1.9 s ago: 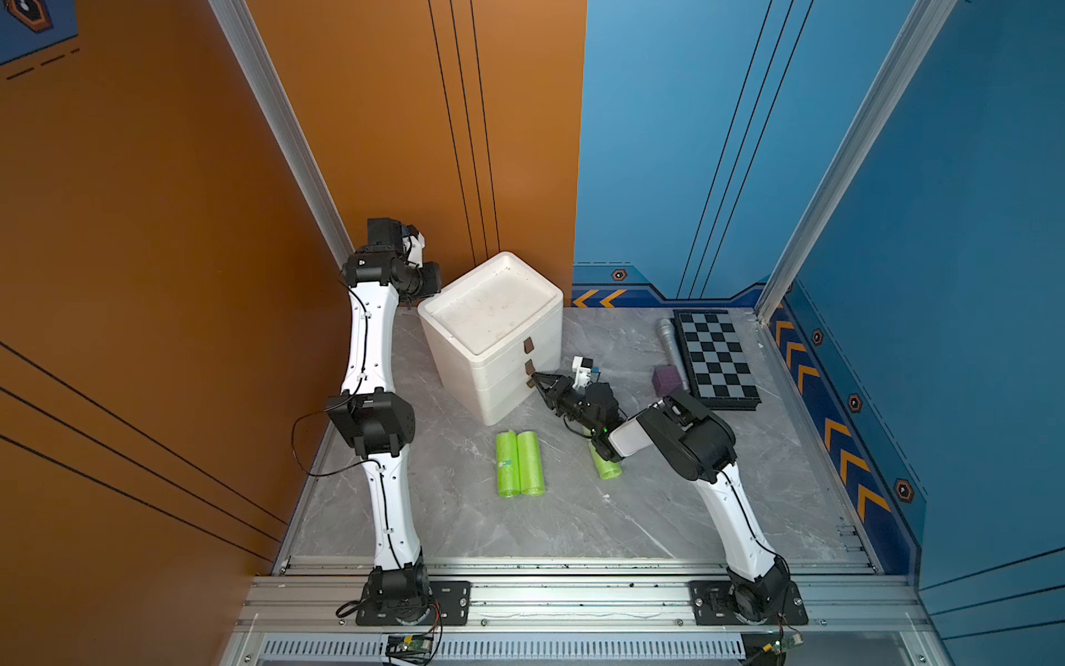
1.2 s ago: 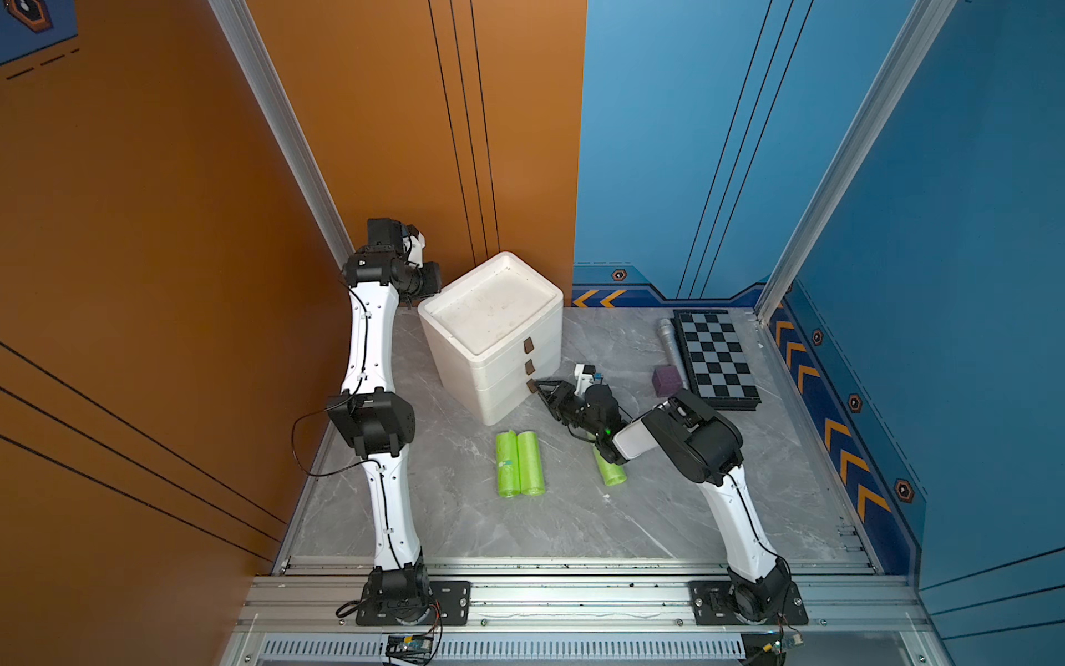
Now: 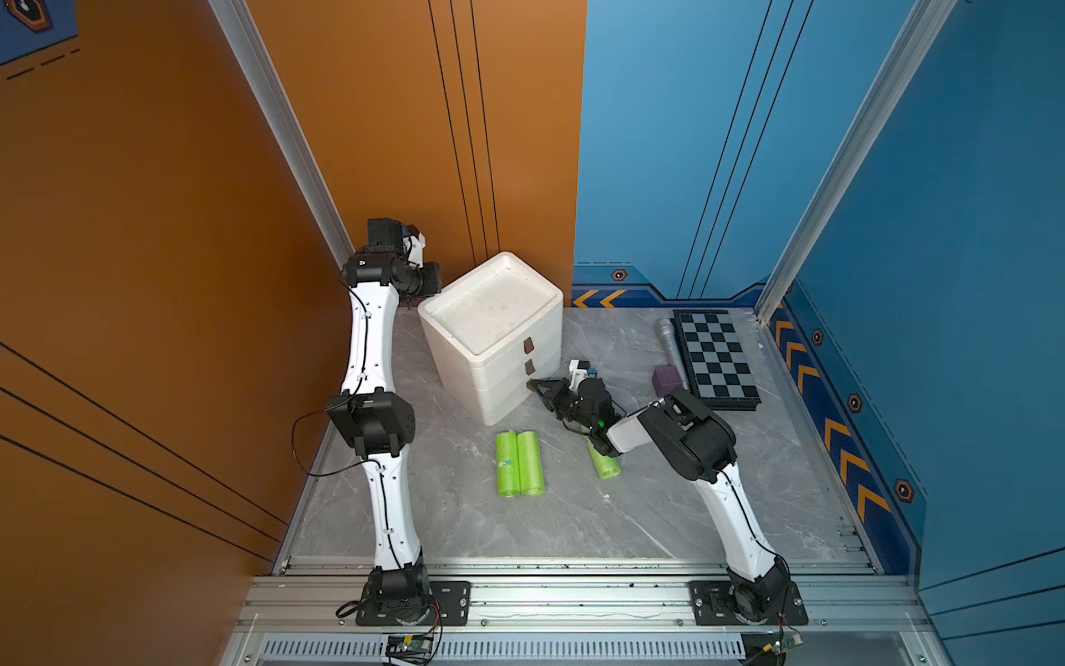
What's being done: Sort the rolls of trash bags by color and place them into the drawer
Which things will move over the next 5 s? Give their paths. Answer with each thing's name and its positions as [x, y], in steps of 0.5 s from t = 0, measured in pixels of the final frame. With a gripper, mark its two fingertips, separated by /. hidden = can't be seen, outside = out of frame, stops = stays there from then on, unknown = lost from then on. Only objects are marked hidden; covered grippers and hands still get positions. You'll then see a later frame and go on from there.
white drawer with brown handle: [504, 373] [508, 376] [517, 383] [527, 390] [534, 394] stops
green trash bag roll: [602, 450] [606, 456] [612, 466] [614, 475] [614, 475] [619, 478] [617, 476] [617, 476] [617, 477] [609, 464] [567, 386]
robot's right gripper: [532, 384]/[533, 385] [540, 387]/[540, 388] [551, 396]/[551, 396] [561, 404]/[561, 404] [569, 408]/[569, 408] [577, 414]/[584, 423] [599, 398]/[615, 408] [618, 442]/[640, 452] [614, 461]/[637, 471] [611, 459]/[626, 466] [569, 369]/[580, 378]

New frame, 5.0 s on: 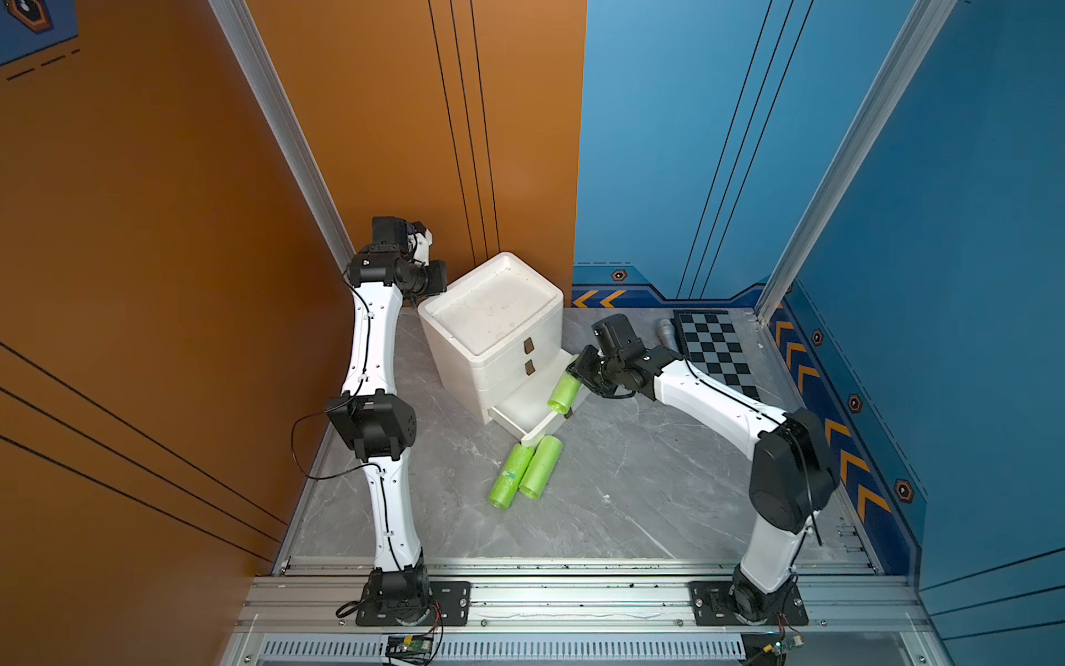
green trash bag roll: [567, 386] [546, 387] [531, 391] stops
green trash bag roll: [541, 466] [541, 466] [541, 466] [541, 466] [541, 466] [541, 470] [544, 473] [549, 444] [546, 389] [540, 401] [538, 401]
robot's right gripper: [569, 369]/[580, 378] [541, 369]/[551, 378] [535, 368]/[548, 381] [547, 381]/[562, 394] [533, 440]/[553, 449] [536, 452]/[556, 462] [535, 457]/[550, 464] [549, 436]/[563, 444] [549, 366]/[559, 377] [543, 382]/[554, 394] [543, 376]/[556, 392]

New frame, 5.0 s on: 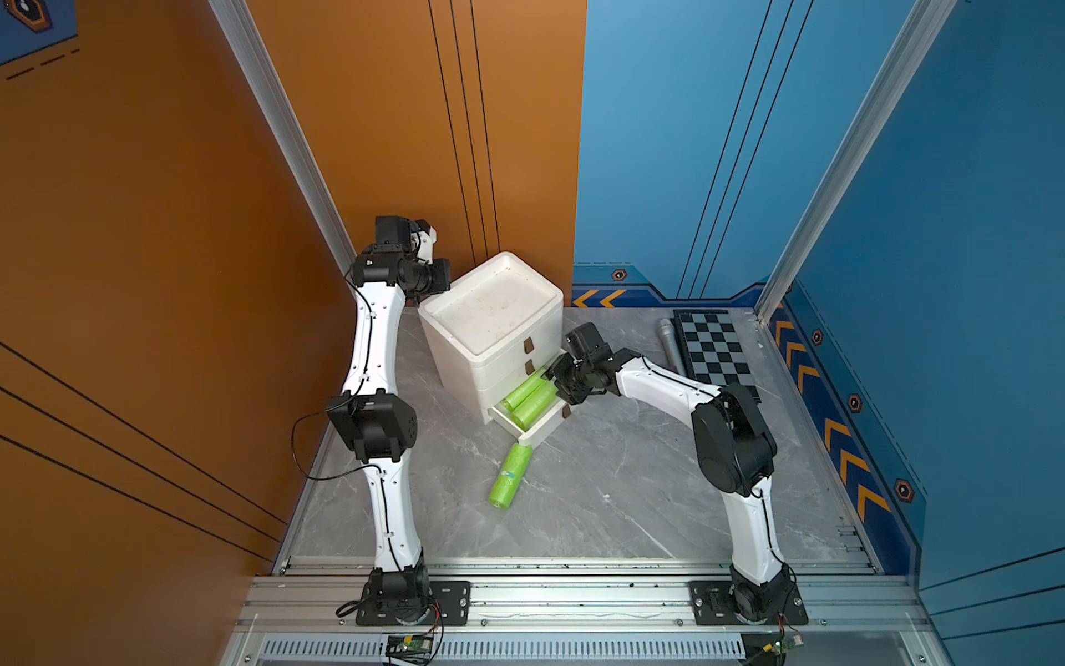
green trash bag roll: [511, 475] [511, 475] [511, 475] [511, 475] [511, 475] [511, 481] [514, 443] [540, 396] stops
robot's left gripper: [450, 281]/[450, 281] [450, 281]/[450, 281] [451, 280]/[451, 280] [452, 280]/[452, 280] [454, 280]/[454, 280] [455, 280]/[455, 280] [457, 280]/[457, 280] [473, 300]/[473, 300] stops
robot's right gripper: [543, 376]/[556, 392] [527, 398]/[551, 409] [514, 468]/[545, 474] [497, 465]/[528, 473] [501, 467]/[524, 473] [502, 471]/[518, 476] [504, 429]/[520, 436] [537, 368]/[551, 378] [543, 379]/[557, 391] [541, 373]/[560, 390] [548, 361]/[561, 373]

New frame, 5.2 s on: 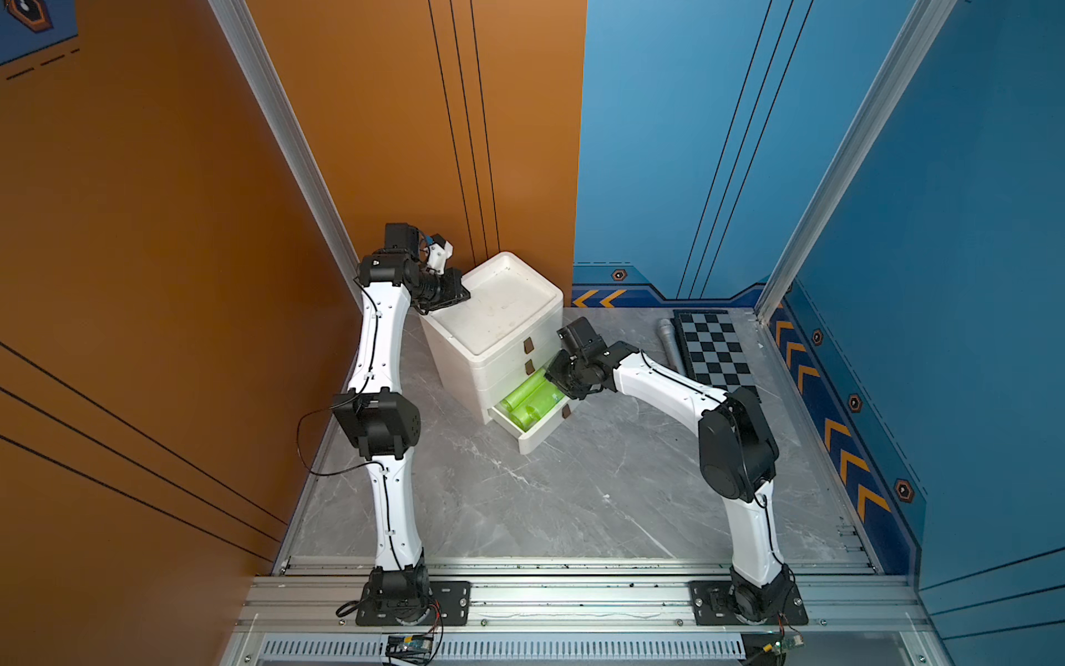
white drawer with brown handle: [539, 398] [539, 398] [539, 398] [539, 398] [538, 397] [536, 395] [513, 380] [504, 373] stops
green trash bag roll: [548, 393] [548, 396] [549, 395] [549, 395] [549, 394] [548, 393] [526, 381] hidden hidden hidden hidden
robot's left gripper: [468, 295]/[468, 295] [460, 279]/[460, 279] [435, 274]/[435, 274] [439, 285]/[439, 285] [442, 285]/[442, 285] [446, 283]/[446, 283] [447, 282]/[447, 282] [450, 281]/[450, 281] [447, 278]/[447, 278] [414, 270]/[444, 265] [420, 351]/[462, 350]
robot's right gripper: [545, 375]/[558, 386] [542, 382]/[555, 393] [562, 366]/[575, 378] [585, 412]/[586, 412] [581, 411]/[582, 411] [571, 406]/[571, 406] [542, 394]/[542, 394] [532, 388]/[533, 389] [545, 389]/[545, 389] [606, 340]/[623, 351] [680, 373]/[723, 379]

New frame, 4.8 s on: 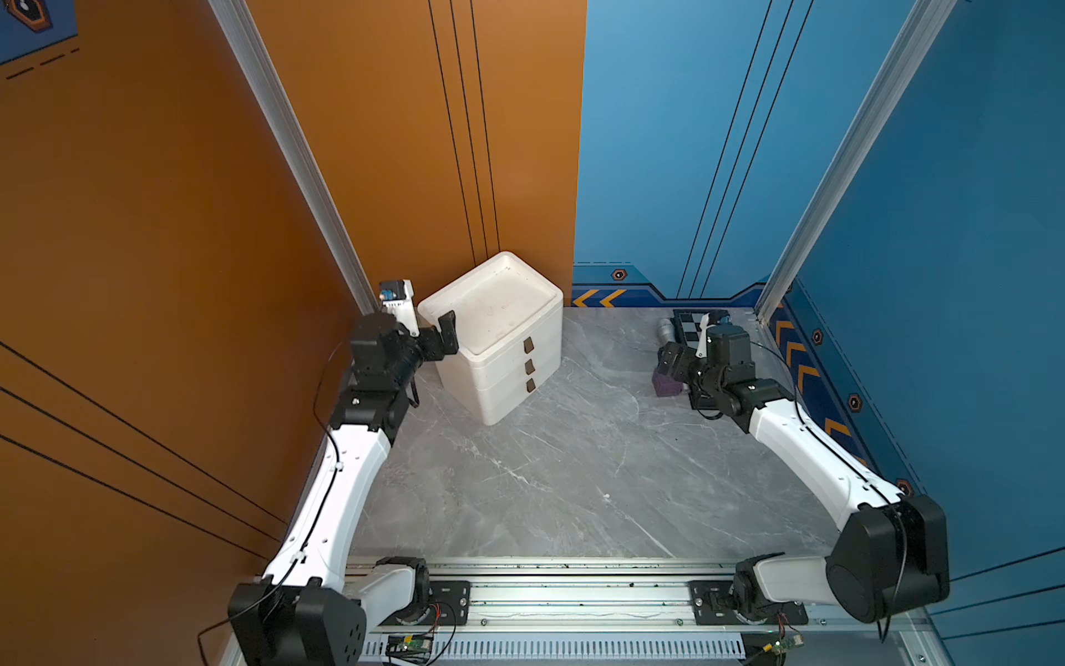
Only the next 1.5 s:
robot's left gripper: [408, 317]/[452, 314] [416, 368]/[459, 367] [420, 396]/[460, 396] [423, 404]/[462, 404]
robot's right gripper: [659, 352]/[697, 363] [713, 394]/[758, 404] [716, 405]/[759, 418] [701, 399]/[742, 409]

